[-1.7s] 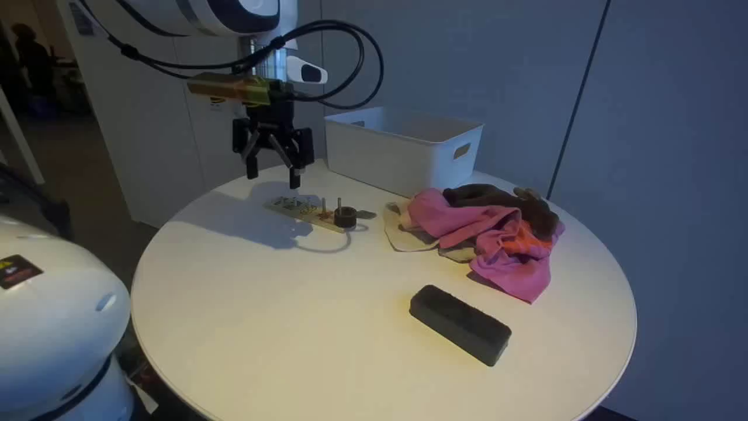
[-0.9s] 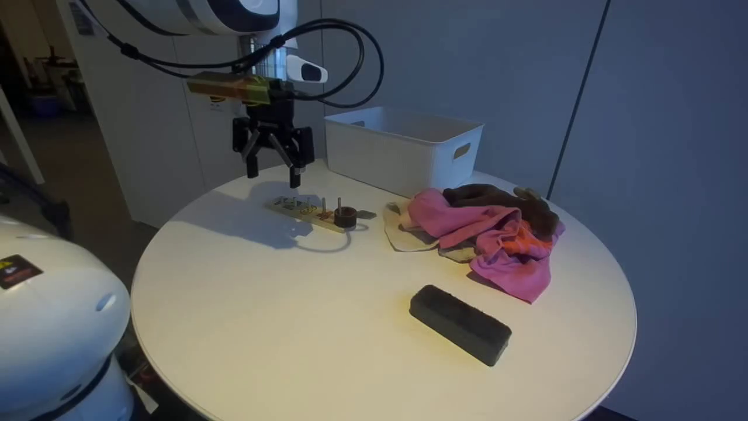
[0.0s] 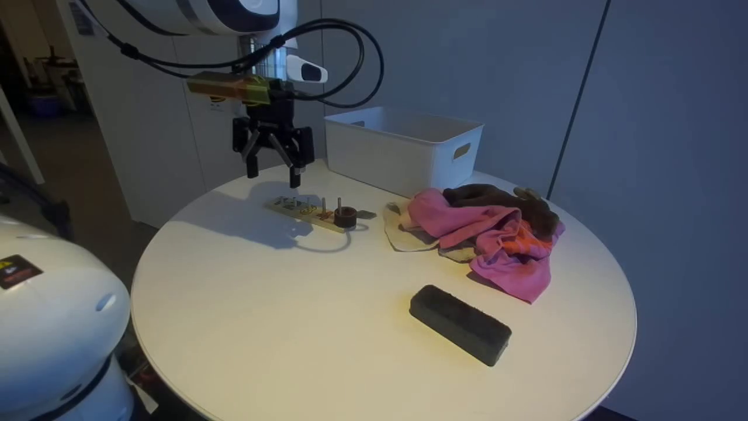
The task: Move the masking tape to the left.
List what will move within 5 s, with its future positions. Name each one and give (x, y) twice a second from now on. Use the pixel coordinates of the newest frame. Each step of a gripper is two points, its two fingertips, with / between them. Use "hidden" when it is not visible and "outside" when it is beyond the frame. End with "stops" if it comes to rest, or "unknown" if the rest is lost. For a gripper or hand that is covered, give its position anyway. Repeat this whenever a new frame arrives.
gripper: (296, 187)/(256, 178) (296, 187)/(256, 178) (296, 187)/(256, 178) (311, 188)/(270, 182) (347, 199)/(300, 196) (347, 208)/(302, 212) (350, 208)/(312, 218) (355, 209)/(321, 223) (358, 205)/(326, 220) (358, 205)/(328, 222) (363, 208)/(338, 222)

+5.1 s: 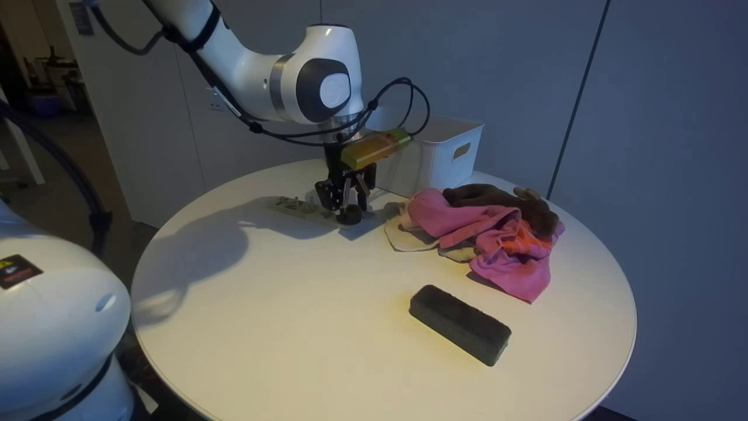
dark brown tape roll: (351, 215) (353, 213) (353, 200) (341, 178) (329, 176) (319, 180) (326, 185) (333, 193) (335, 201) (335, 207) (335, 207)
gripper: (362, 210)/(342, 222) (362, 211)/(346, 221) (364, 198)/(348, 208) (356, 173)/(338, 182) (327, 179)/(310, 187) (324, 179)/(308, 188) (337, 182)/(322, 192) (344, 192)/(329, 201) (347, 194)/(325, 207) (350, 188)/(321, 205) (346, 167)/(306, 179)

